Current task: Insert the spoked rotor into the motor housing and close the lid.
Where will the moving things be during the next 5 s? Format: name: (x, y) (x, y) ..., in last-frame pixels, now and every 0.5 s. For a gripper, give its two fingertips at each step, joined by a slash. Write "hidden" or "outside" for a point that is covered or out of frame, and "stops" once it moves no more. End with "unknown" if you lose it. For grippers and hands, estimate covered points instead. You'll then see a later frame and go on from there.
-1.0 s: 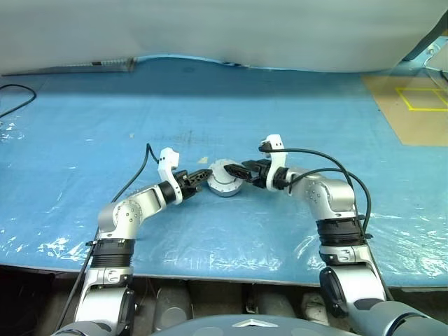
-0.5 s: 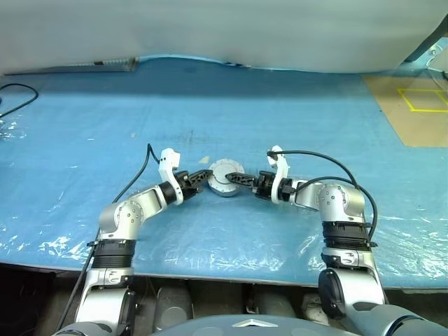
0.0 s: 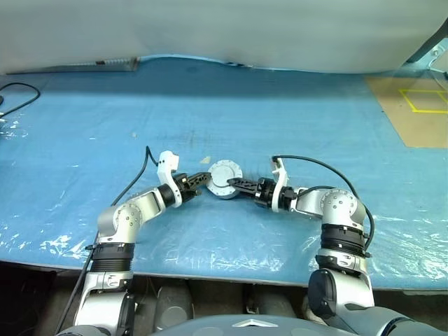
round silver motor housing: (225, 179) (225, 180) (221, 158) (216, 152) (213, 153) (209, 151) (198, 142) (187, 134) (176, 134) (169, 139) (167, 139)
left gripper: (211, 174)/(207, 180) (213, 172)/(209, 178) (192, 146)/(188, 160) (199, 138)/(201, 159) (218, 141)/(216, 168) (217, 143)/(213, 164) (204, 134)/(202, 151) (191, 126)/(191, 139) (182, 128)/(180, 138) (172, 146)/(174, 155) (155, 172)/(176, 181)
right gripper: (227, 181)/(230, 190) (227, 182)/(230, 193) (224, 160)/(228, 173) (219, 154)/(225, 169) (217, 155)/(223, 171) (217, 156)/(223, 169) (221, 165)/(234, 168) (226, 174)/(245, 166) (228, 181)/(250, 170) (227, 184)/(250, 173) (225, 183)/(247, 170)

